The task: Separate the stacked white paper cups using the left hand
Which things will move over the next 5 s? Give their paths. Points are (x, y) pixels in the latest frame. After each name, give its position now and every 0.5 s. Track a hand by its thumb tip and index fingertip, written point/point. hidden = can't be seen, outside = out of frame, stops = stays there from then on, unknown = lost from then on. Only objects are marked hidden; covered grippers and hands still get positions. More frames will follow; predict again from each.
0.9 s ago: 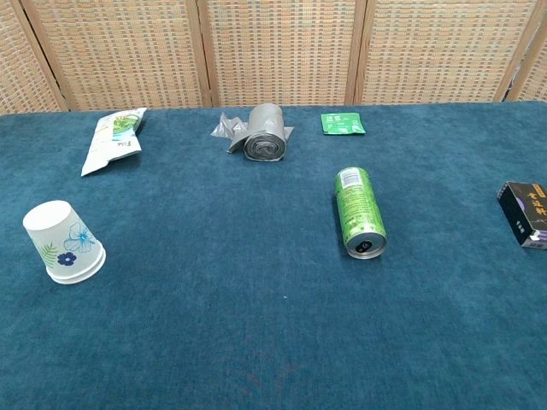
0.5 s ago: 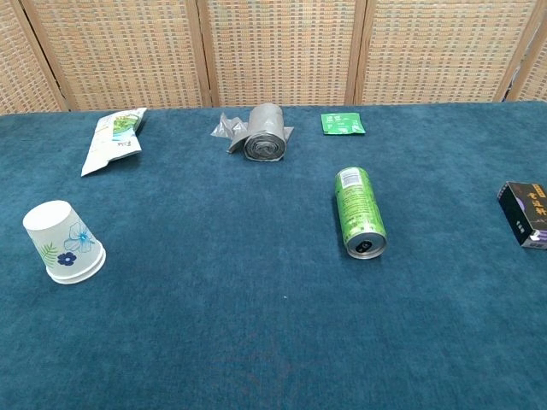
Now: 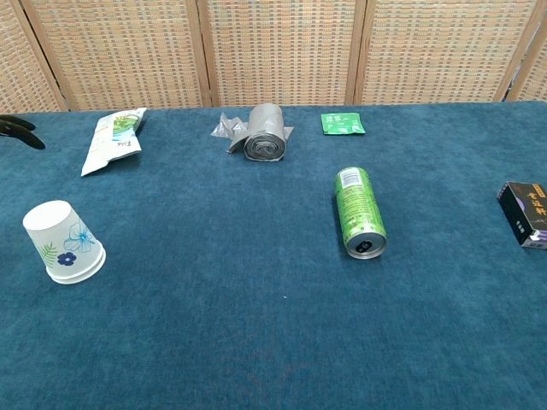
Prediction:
white paper cup with blue flowers: (65, 243) (65, 243) (65, 243) (65, 243) (65, 241) (60, 228) (49, 190) (83, 180) (124, 222) (128, 234) (130, 242)
left robot hand: (0, 218)/(44, 148) (32, 238)/(68, 186) (32, 238)/(64, 194) (34, 236)/(61, 200) (39, 237)/(63, 203) (34, 223)/(56, 190) (16, 185)/(40, 148) (52, 174)/(75, 138) (96, 210)/(116, 172) (78, 195)/(108, 125) (67, 185)/(103, 97)

